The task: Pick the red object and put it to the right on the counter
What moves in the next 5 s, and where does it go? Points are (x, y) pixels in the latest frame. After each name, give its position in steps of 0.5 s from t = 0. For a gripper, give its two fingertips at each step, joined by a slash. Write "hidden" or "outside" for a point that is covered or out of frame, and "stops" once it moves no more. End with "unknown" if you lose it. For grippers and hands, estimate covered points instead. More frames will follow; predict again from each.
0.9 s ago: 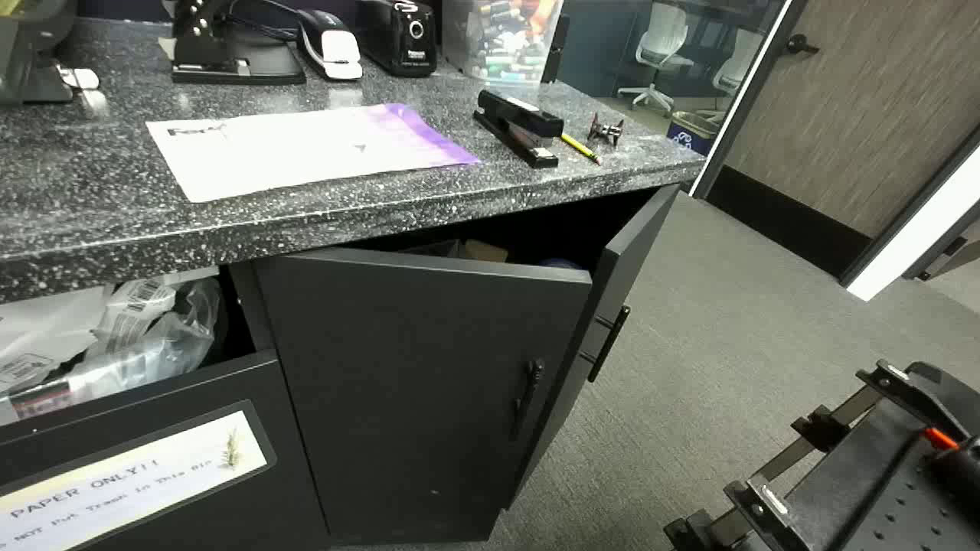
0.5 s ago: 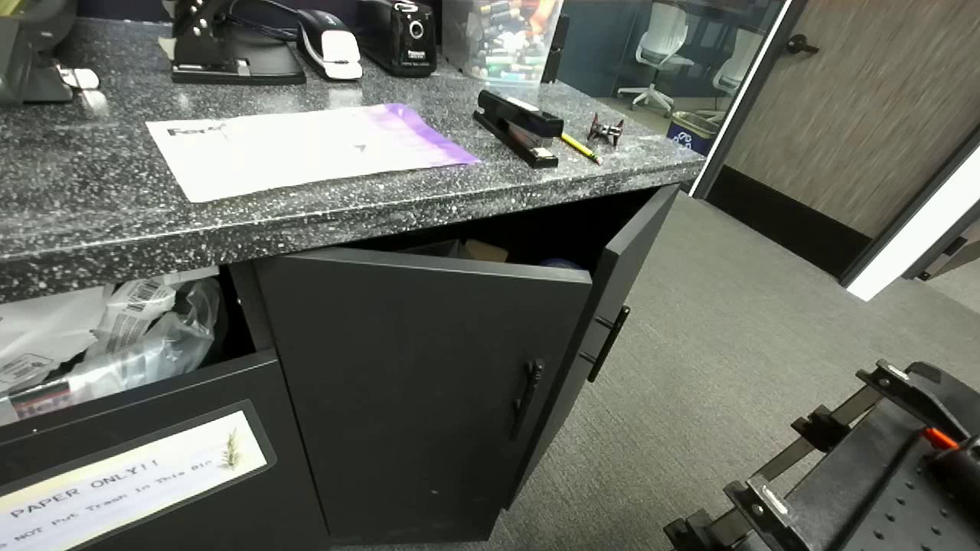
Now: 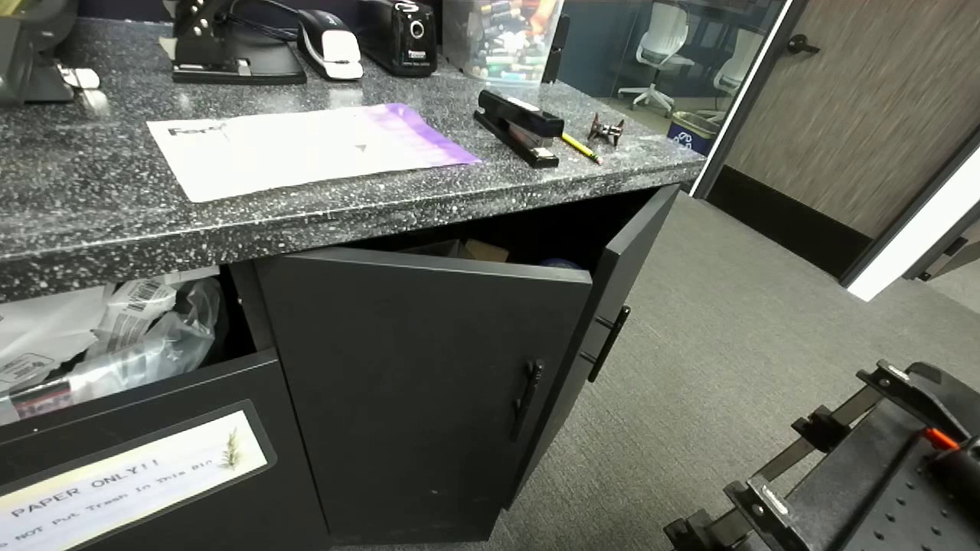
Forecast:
dark red staple remover: (606, 132) (606, 132) (606, 132) (606, 132) (606, 132) (608, 132) (616, 132) (626, 123) (644, 103) (670, 120) (684, 140)
gripper: outside outside (949, 9)/outside (775, 71)/(724, 58) (666, 111)/(613, 100) (622, 123)/(571, 112) (612, 130)/(587, 124) (631, 122)/(617, 119) (646, 98)/(633, 96) (665, 113)/(654, 112) (682, 141)/(673, 141)

